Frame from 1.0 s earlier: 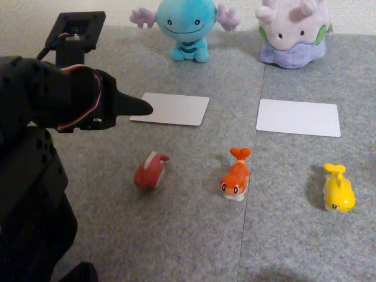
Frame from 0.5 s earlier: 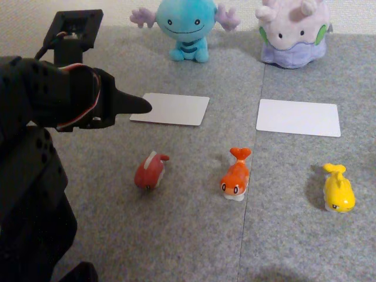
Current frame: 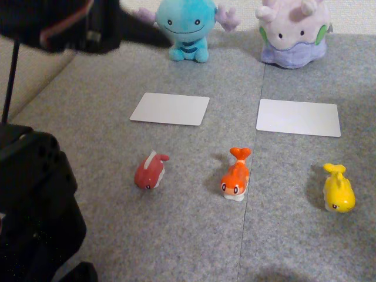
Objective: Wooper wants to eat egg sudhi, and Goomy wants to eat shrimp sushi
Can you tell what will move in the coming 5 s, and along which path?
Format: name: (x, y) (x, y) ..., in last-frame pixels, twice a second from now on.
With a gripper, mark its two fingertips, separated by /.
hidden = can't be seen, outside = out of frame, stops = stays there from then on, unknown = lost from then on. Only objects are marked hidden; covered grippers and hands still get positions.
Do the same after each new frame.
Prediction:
yellow fish sushi toy: (338, 190) (338, 190) (320, 190) (302, 189) (246, 99) (159, 85) (176, 99) stops
gripper: (112, 61)/(152, 58) (243, 140)/(292, 138) (297, 200)/(344, 211) (304, 200)/(311, 201) (239, 99)/(245, 99) (161, 95)/(165, 95) (175, 101)/(202, 103) (171, 77)/(206, 79) (230, 146)/(277, 156) (231, 187)/(269, 194) (236, 200)/(246, 202)

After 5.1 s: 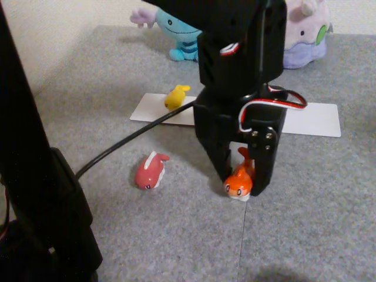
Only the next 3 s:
orange fish sushi toy: (240, 177) (261, 122) (291, 86) (288, 106) (277, 104) (292, 108) (294, 107)
gripper: (234, 198)/(240, 200) (269, 115)/(275, 115) (296, 109)/(301, 109) (280, 114)/(285, 114) (274, 120)/(278, 120) (288, 123)/(297, 123) (284, 121)/(314, 123)

